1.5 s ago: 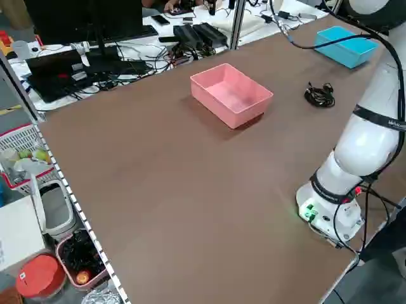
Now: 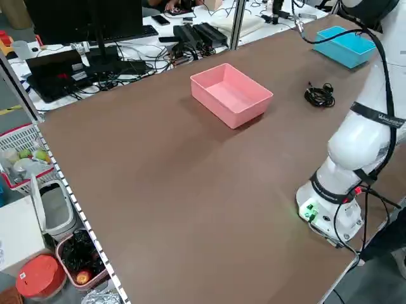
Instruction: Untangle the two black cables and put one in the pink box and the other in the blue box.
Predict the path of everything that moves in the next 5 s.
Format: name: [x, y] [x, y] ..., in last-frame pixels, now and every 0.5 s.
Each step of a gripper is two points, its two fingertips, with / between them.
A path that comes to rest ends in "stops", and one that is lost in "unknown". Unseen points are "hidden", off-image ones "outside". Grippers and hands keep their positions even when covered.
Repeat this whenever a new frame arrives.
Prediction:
large coiled black cable: [319, 96] [319, 96] [319, 96] [319, 96] [320, 96] [320, 96] [320, 94] [317, 83] [326, 67] [334, 57] [337, 50]
small black cable: [325, 92] [325, 92] [325, 92] [325, 92] [325, 92] [324, 92] [324, 90] [320, 79] [329, 64] [337, 54] [341, 46]
robot gripper: [274, 23]/[279, 17] [285, 39]/[295, 37] [297, 56]/[310, 57] [308, 72]/[325, 77] [310, 78]/[323, 82] [311, 84]/[320, 87] [312, 87]/[317, 88] [309, 75]/[314, 76] [317, 60]/[322, 61] [325, 49]/[329, 51] [328, 43]/[332, 44]

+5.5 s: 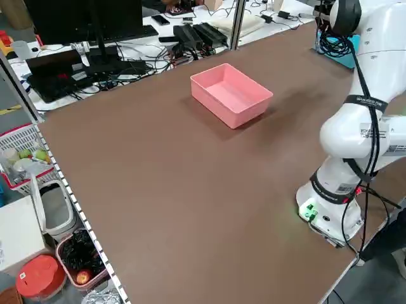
large coiled black cable: [334, 46] [335, 45] [335, 45] [322, 51] [306, 59] [271, 65] [250, 80] [239, 89] [234, 94] [230, 99] [230, 99]
robot gripper: [326, 38]/[331, 39] [326, 38]/[331, 39] [327, 37]/[331, 39] [314, 45]/[318, 46] [298, 54]/[302, 54] [263, 58]/[268, 58] [244, 72]/[248, 71] [234, 70]/[239, 70] [232, 59]/[237, 58] [230, 49]/[236, 48] outside

